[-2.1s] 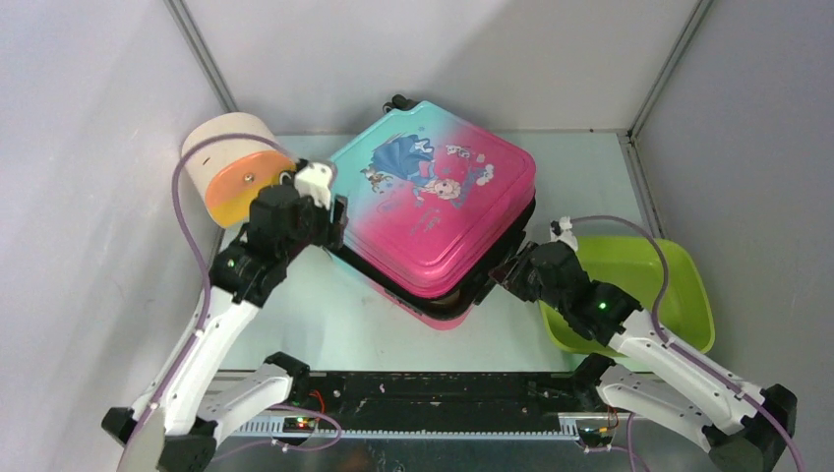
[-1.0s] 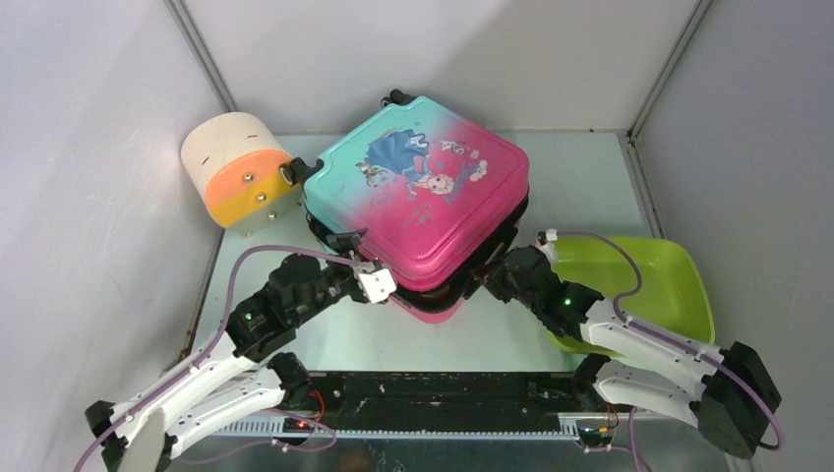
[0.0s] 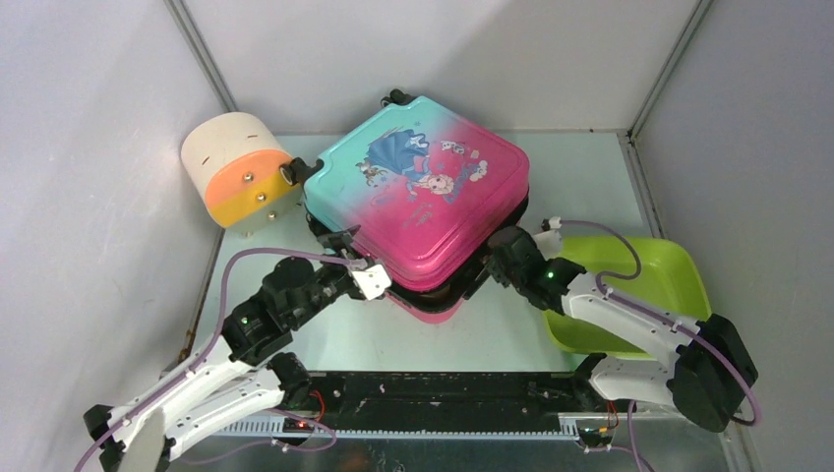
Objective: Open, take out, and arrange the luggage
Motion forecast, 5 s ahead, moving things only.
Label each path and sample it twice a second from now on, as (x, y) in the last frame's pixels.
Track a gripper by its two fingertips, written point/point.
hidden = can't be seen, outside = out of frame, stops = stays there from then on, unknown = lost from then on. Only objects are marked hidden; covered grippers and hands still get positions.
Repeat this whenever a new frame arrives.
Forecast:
robot's left gripper: (362, 227)/(381, 261) (372, 231)/(388, 266) (342, 225)/(375, 252) (312, 227)/(353, 246) (278, 216)/(322, 210) (274, 220)/(294, 188) (278, 224)/(286, 186) (295, 215)/(300, 179) (312, 216)/(309, 183) (314, 200)/(310, 179) (314, 171)/(307, 150)
robot's right gripper: (484, 256)/(485, 258) (511, 251)/(513, 252) (480, 253)/(496, 265) (456, 277)/(472, 287) (472, 285)/(472, 285) (502, 275)/(502, 275) (488, 270)/(520, 276) (498, 254)/(531, 259) (497, 251)/(531, 255) (490, 254)/(527, 242) (485, 244)/(518, 207)

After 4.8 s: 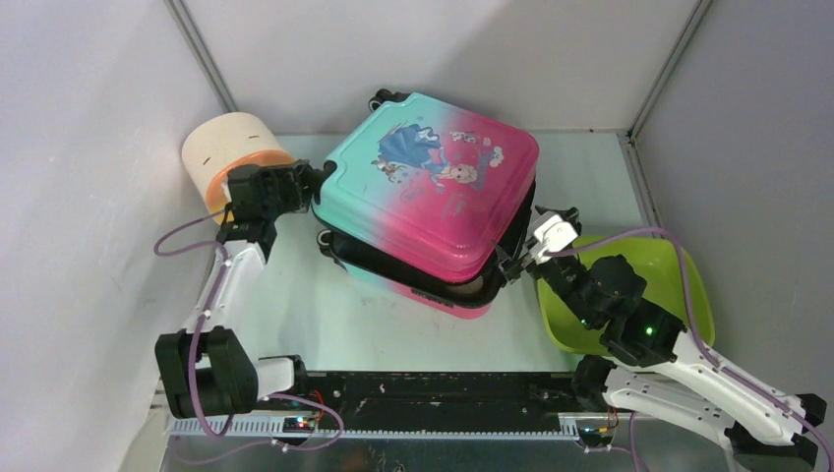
pink and teal suitcase: (426, 203) (429, 201) (431, 200) (432, 200) (433, 200) (437, 192) (443, 178) (449, 166) (453, 160) (452, 157) (450, 152)
robot's left gripper: (313, 184)/(307, 162) (325, 158)/(317, 138) (326, 168)/(318, 148) (327, 160)/(318, 140) (326, 165)/(317, 145) (281, 155)/(277, 133) (293, 184)/(319, 177) (301, 220)/(329, 217) (347, 228)/(370, 235) (415, 263)/(416, 292) (436, 278)/(433, 300)
robot's right gripper: (492, 240)/(531, 208) (448, 250)/(470, 214) (418, 248)/(419, 227) (422, 240)/(419, 224) (428, 212)/(426, 208) (447, 164)/(447, 164) (474, 114)/(475, 113) (499, 82)/(502, 80) (498, 68)/(502, 64) (484, 70)/(488, 66) (485, 65)/(489, 60)

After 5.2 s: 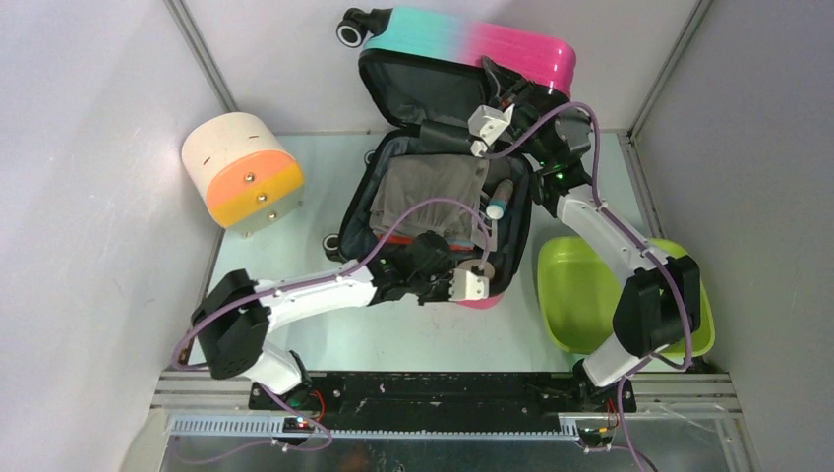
pink and teal suitcase: (448, 150) (446, 142) (444, 140) (441, 140) (435, 140) stops
pink and blue bottle: (499, 198) (496, 183) stops
robot's left gripper: (447, 288)/(447, 289) (466, 275)/(466, 275) (473, 274)/(473, 274) (478, 272)/(478, 272) (478, 268)/(480, 273) (476, 216)/(499, 248) (378, 189)/(419, 200) (317, 215)/(357, 221) (320, 248)/(356, 257) (317, 240)/(354, 249) (315, 239)/(351, 247)
robot's right gripper: (475, 65)/(479, 60) (467, 44)/(471, 38) (452, 39)/(480, 7) (466, 16)/outside (484, 34)/(520, 18) (531, 49)/(574, 45) (540, 157)/(576, 162) (546, 235)/(576, 247) (564, 223)/(584, 243) (579, 228)/(589, 247) (581, 236)/(583, 239)

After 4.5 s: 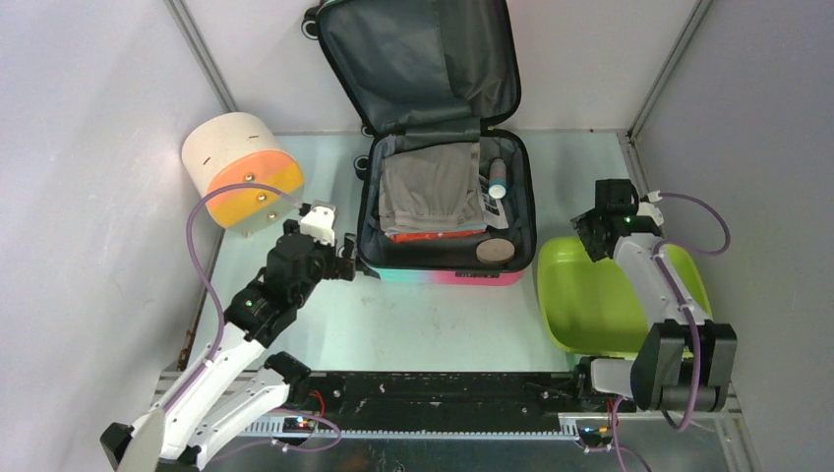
green plastic tub: (625, 295) (630, 291) (631, 289) (631, 286) (631, 283) (620, 250) (601, 214) (595, 203) stops
robot's left gripper: (317, 240)/(354, 249) (314, 239)/(351, 247) (312, 238)/(348, 245) (310, 238)/(347, 245) (311, 238)/(348, 245) (314, 238)/(350, 246) (319, 243)/(356, 253) (320, 240)/(358, 250) (324, 224)/(363, 233) (313, 212)/(350, 207) (240, 199)/(260, 172)
robot's right gripper: (579, 229)/(589, 247) (582, 237)/(583, 239) (560, 232)/(560, 232) (568, 234)/(576, 237) (570, 231)/(580, 241) (555, 237)/(555, 238) (548, 223)/(548, 223) (546, 215)/(564, 216) (511, 190)/(535, 194) (458, 182)/(482, 186) (449, 178)/(473, 180)

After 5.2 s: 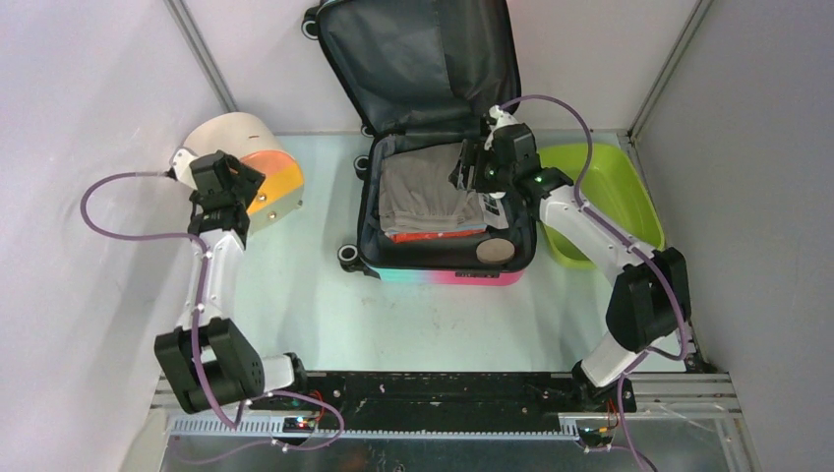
orange organizer drawer: (249, 176) (249, 176) (250, 177) (252, 182) (253, 187) stops
pink and blue bottle: (498, 177) (498, 177) (498, 177) (498, 177) (498, 177) (498, 177) (498, 177) (498, 177) (503, 170) (473, 183) (406, 220)
robot's left gripper: (239, 196)/(254, 172) (248, 190)/(256, 177) (253, 181)/(255, 177) (257, 196)/(259, 193) (257, 220)/(271, 200) (274, 227)/(306, 209) (314, 234)/(348, 233) (314, 232)/(349, 231) (306, 231)/(342, 229) (323, 218)/(355, 214) (368, 226)/(387, 222)
robot's right gripper: (451, 178)/(475, 179) (454, 173)/(479, 173) (455, 178)/(480, 178) (456, 185)/(481, 186) (480, 183)/(504, 187) (494, 177)/(517, 181) (493, 172)/(513, 174) (491, 185)/(509, 186) (495, 183)/(510, 184) (487, 197)/(503, 198) (408, 248)/(423, 245)

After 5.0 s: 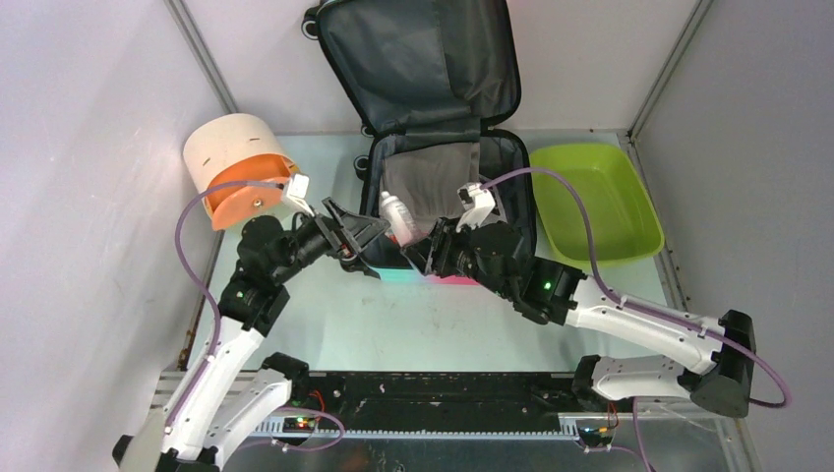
pink and blue bottle: (400, 223) (387, 230) (340, 205) hidden (242, 163) (241, 165) (238, 171) hidden hidden (235, 173) (235, 173)
robot's left gripper: (369, 226)/(388, 222) (393, 223)/(399, 220) (349, 202)/(362, 201) (255, 164)/(275, 169) (236, 140)/(254, 147) (234, 133)/(251, 140) (229, 148)/(252, 156) (222, 144)/(252, 154) (225, 146)/(261, 152) (184, 138)/(223, 126) (203, 158)/(233, 145)
robot's right gripper: (406, 247)/(421, 244) (387, 251)/(401, 247) (381, 265)/(415, 255) (395, 279)/(433, 259) (404, 282)/(444, 262) (415, 280)/(455, 261) (421, 277)/(461, 260) (423, 274)/(462, 259) (423, 276)/(462, 261) (427, 276)/(466, 261) (428, 271)/(468, 257)

